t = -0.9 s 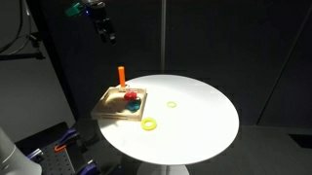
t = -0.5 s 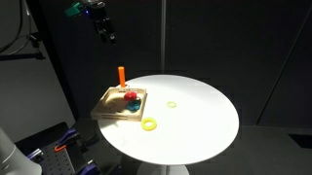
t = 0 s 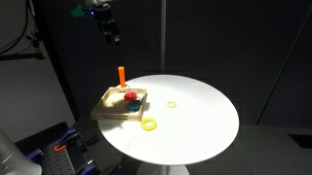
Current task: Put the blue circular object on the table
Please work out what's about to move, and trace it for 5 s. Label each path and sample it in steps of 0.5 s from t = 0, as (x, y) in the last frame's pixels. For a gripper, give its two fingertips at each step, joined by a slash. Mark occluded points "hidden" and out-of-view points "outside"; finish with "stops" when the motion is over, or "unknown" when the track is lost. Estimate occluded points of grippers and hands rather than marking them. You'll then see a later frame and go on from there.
gripper: (118, 47)/(111, 45) (120, 60)/(114, 55) (119, 65)/(114, 60) (121, 70)/(116, 65) (125, 86)/(121, 79) (128, 96)/(124, 91) (131, 103)/(129, 98) (134, 106)/(133, 102) (137, 108)/(136, 104) (139, 108)/(137, 104) (138, 108)/(137, 106)

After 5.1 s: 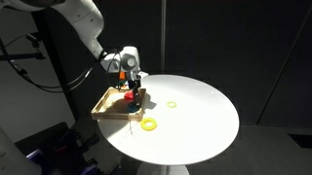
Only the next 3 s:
thin teal ring: (135, 105) (135, 105) (136, 102) (145, 96) (161, 112) (166, 116) (167, 121)
gripper: (138, 108)/(137, 106) (137, 108)/(137, 107) (138, 104)/(138, 104) (146, 97)/(146, 97) (151, 102)/(150, 99) (141, 97)/(138, 92) (133, 91)/(127, 85)

